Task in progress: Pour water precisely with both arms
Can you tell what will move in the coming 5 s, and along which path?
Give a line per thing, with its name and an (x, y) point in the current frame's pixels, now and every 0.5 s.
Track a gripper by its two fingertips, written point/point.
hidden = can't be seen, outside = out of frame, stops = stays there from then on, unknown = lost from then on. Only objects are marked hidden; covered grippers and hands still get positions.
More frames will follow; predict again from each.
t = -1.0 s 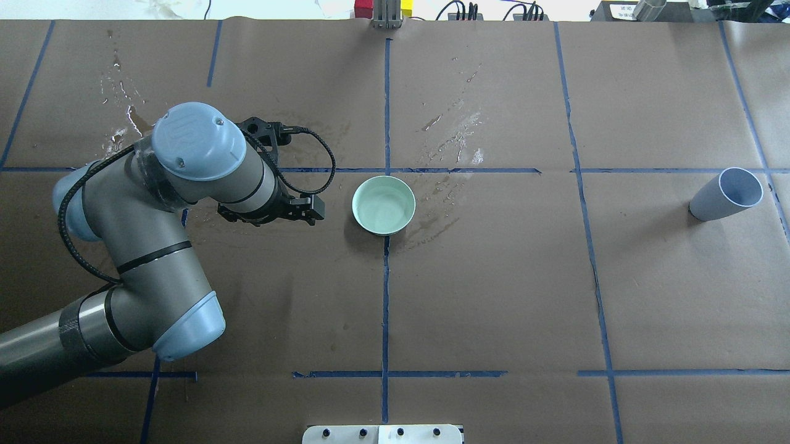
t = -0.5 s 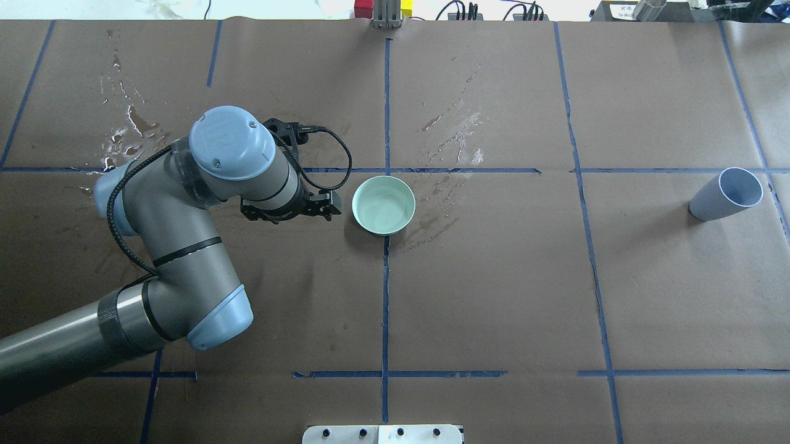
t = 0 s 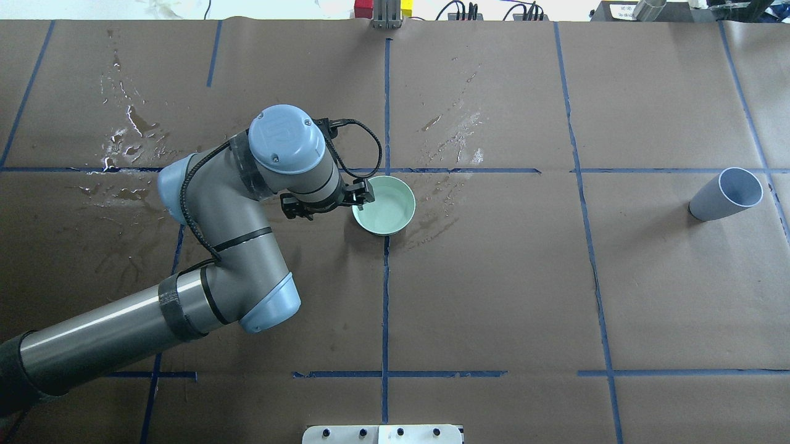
pale green bowl: (384, 205) (384, 205) (384, 205) (385, 203) (383, 194) (336, 177) (247, 164) (133, 179) (84, 206) (75, 215) (75, 220)
robot's left gripper: (312, 215)/(357, 206) (332, 211)/(374, 197) (339, 215)/(372, 204) (356, 213)/(360, 211) (357, 207)/(358, 207) (319, 189)/(320, 189) (223, 166)/(224, 165) (100, 180)/(101, 180) (57, 209)/(58, 209) (50, 217)/(51, 217) (44, 218)/(57, 218)

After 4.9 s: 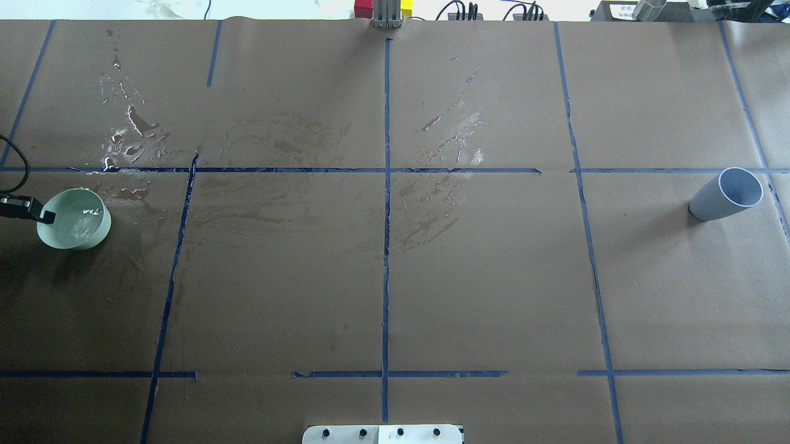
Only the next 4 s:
robot's left gripper: (48, 218)/(54, 219) (31, 212)/(59, 213) outside/(21, 194) outside outside outside outside outside outside

